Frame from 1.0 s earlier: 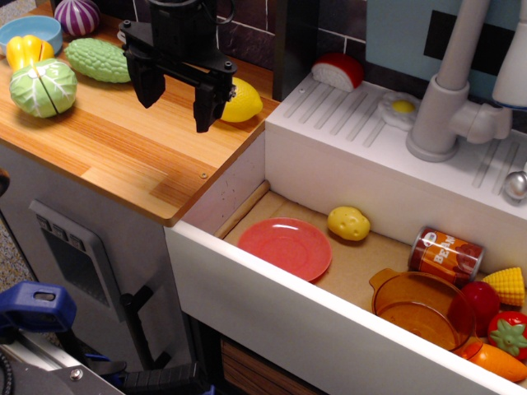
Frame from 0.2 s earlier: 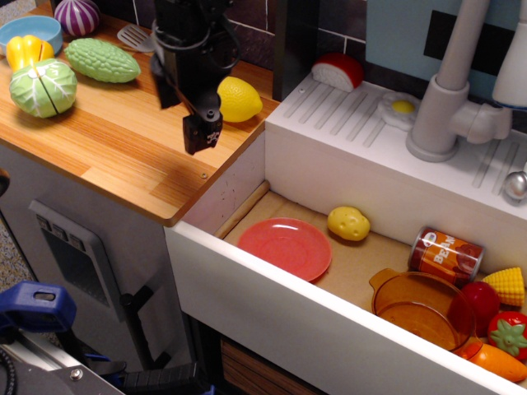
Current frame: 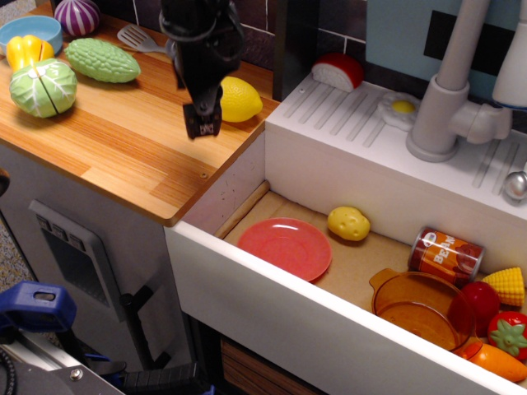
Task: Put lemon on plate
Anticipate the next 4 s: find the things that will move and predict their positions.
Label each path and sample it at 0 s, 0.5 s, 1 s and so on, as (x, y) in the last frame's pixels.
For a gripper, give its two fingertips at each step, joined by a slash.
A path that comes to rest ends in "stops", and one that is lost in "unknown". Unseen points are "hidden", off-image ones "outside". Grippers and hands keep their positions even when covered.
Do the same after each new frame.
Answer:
yellow lemon: (233, 100) (233, 98) (234, 95) (239, 100) (247, 107) (273, 153) (288, 209) (286, 215) (282, 215)
black robot gripper: (189, 90)/(203, 137) (211, 84)/(216, 122) (234, 78)/(230, 108) (234, 91)/(225, 124) (239, 100)/(230, 137) (266, 148)/(258, 188) (283, 201)/(274, 241) (281, 207)/(272, 247) (280, 202)/(273, 249)

